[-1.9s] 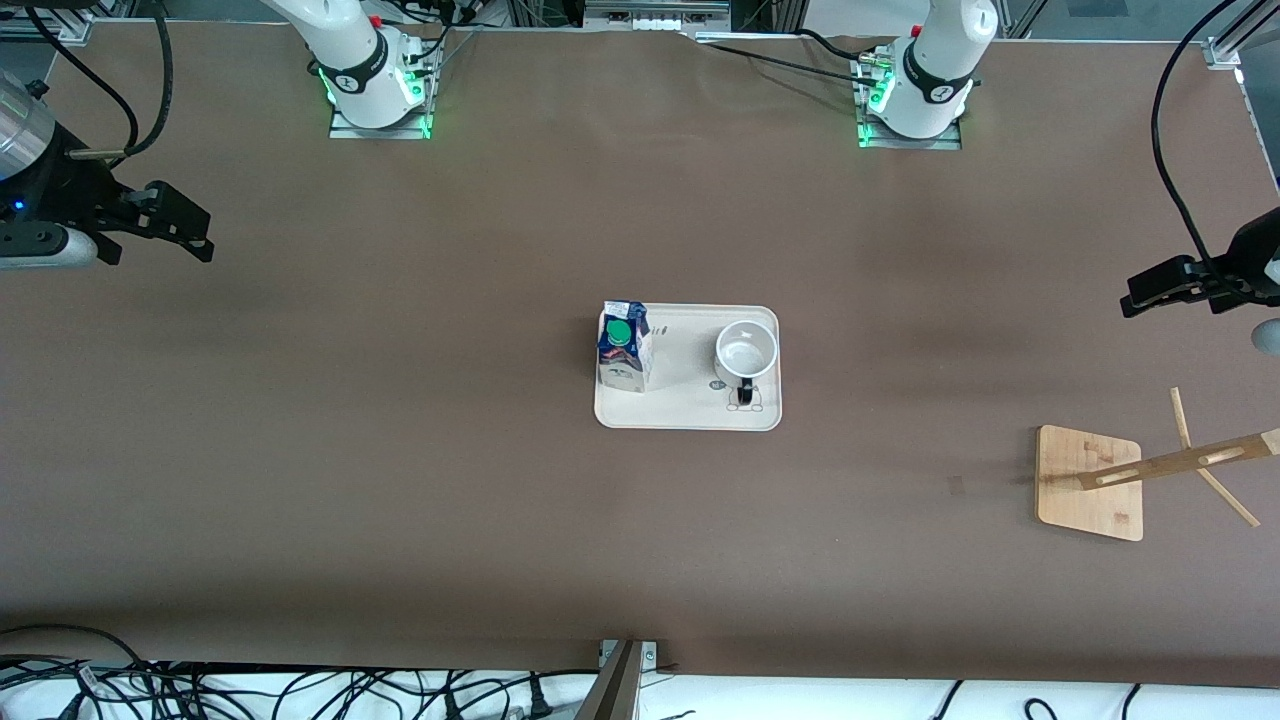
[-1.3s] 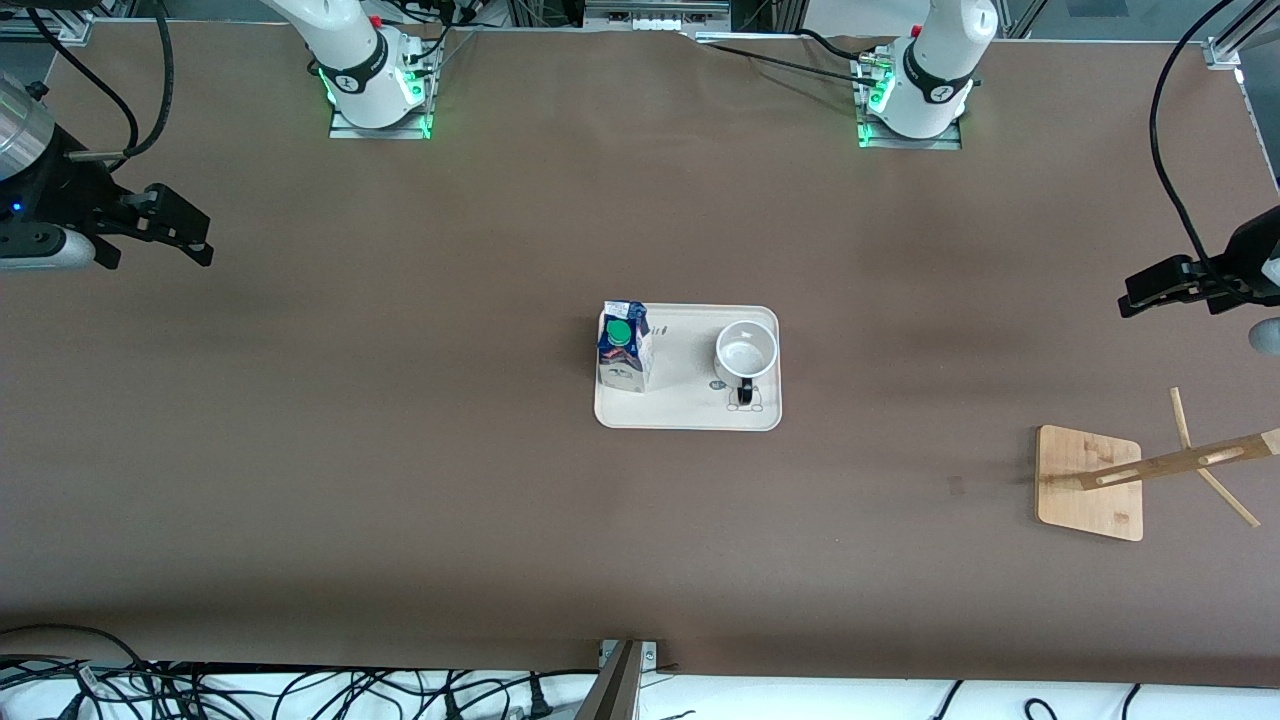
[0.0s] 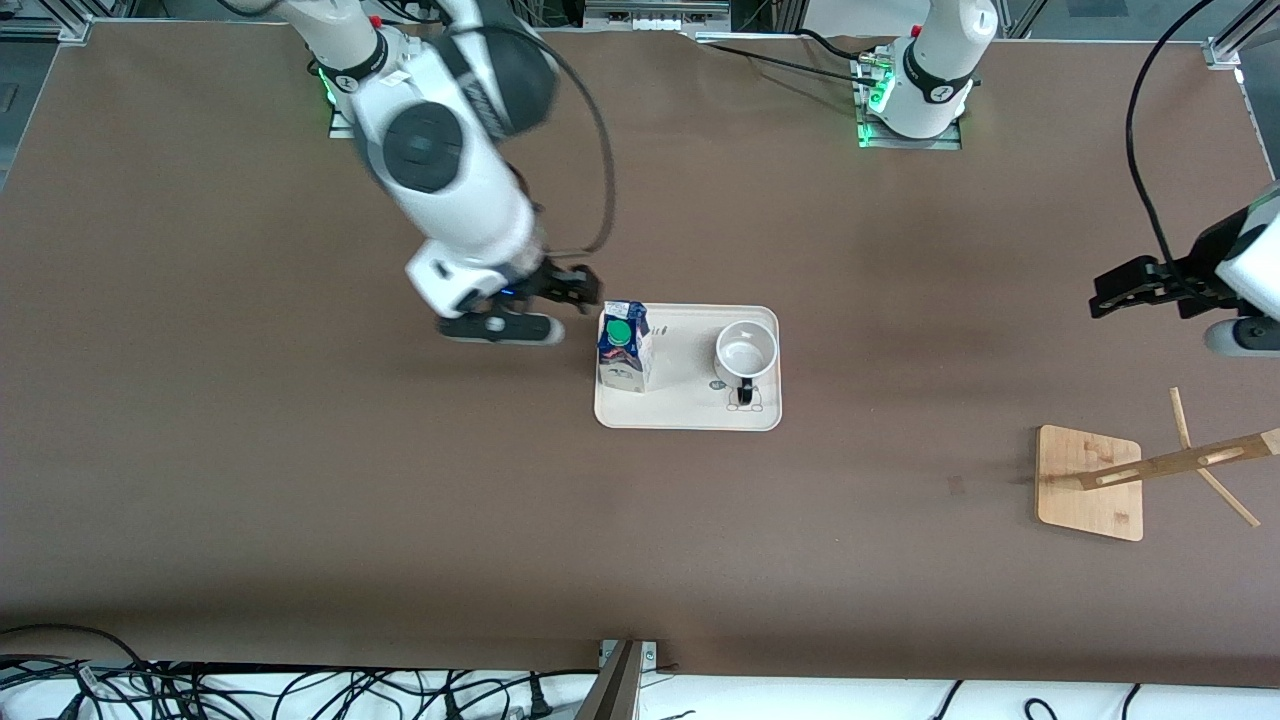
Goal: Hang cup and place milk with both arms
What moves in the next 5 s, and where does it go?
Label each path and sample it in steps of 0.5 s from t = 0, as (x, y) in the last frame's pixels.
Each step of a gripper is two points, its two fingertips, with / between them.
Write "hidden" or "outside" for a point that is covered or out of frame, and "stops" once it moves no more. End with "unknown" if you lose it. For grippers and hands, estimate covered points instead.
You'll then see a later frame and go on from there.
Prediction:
blue and white milk carton: (624, 346) (624, 346) (623, 346) (621, 346) (558, 350) (435, 359) (375, 365) stops
robot's left gripper: (1093, 310)/(1175, 311) (1075, 321)/(1154, 323) (1069, 325)/(1146, 327) (1061, 324)/(1139, 326) (1057, 320)/(1134, 322) (966, 319)/(1041, 330) (845, 350)/(911, 367) (789, 388)/(847, 400) (698, 373)/(754, 378) (705, 355)/(758, 358) (698, 324)/(752, 328)
robot's right gripper: (520, 306)/(585, 310) (597, 334)/(657, 342) (590, 332)/(649, 340) (605, 331)/(636, 336) (569, 334)/(589, 336) (391, 353)/(412, 351) (322, 360)/(342, 357) (334, 365)/(358, 362) (319, 372)/(370, 365) (309, 377)/(367, 370) (295, 389)/(355, 382)

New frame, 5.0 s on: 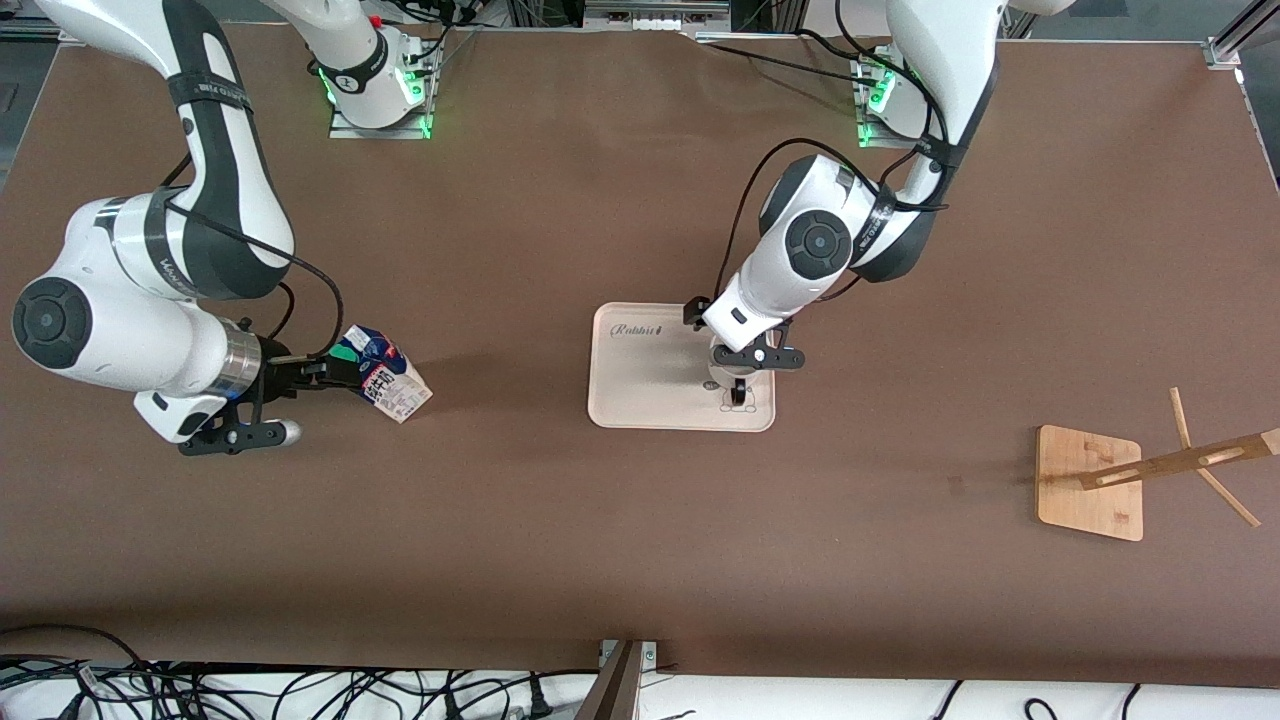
white smiley mug: (740, 356) (740, 356) (740, 356) (740, 356) (740, 352) (739, 349) (765, 353) (834, 362) (939, 375) (1035, 397) (1116, 441)
robot's left gripper: (698, 324)/(751, 328) (692, 331)/(744, 334) (683, 336)/(734, 339) (685, 338)/(728, 342) (706, 343)/(711, 344) (706, 344)/(710, 344) (716, 328)/(721, 329) (793, 353)/(798, 353) (899, 354)/(905, 355) (995, 371)/(1001, 372) (1082, 420)/(1087, 420)
robot's right gripper: (295, 390)/(355, 383) (231, 391)/(297, 385) (139, 290)/(216, 283) (140, 276)/(217, 270) stops

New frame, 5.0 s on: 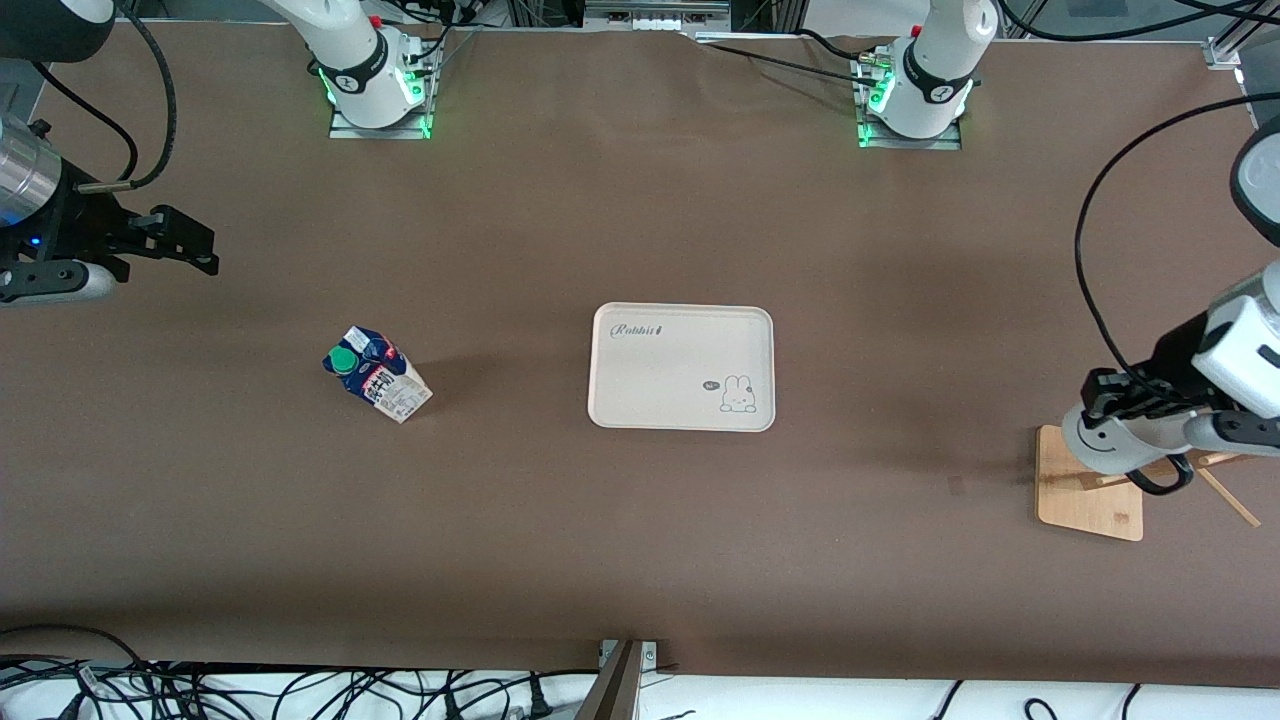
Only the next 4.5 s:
white smiley mug: (1118, 442) (1157, 454) (1160, 445) (1165, 435) (1171, 434) (1168, 448) (1168, 456) stops
robot's left gripper: (1084, 421)/(1089, 422) (1116, 437)/(1121, 438) (1122, 428)/(1127, 429) (1127, 420)/(1132, 421) (1141, 413)/(1146, 414) (1158, 408)/(1163, 409) (1157, 397)/(1201, 408) (1172, 333)/(1244, 351) (1175, 292)/(1251, 306) (1146, 279)/(1226, 290)

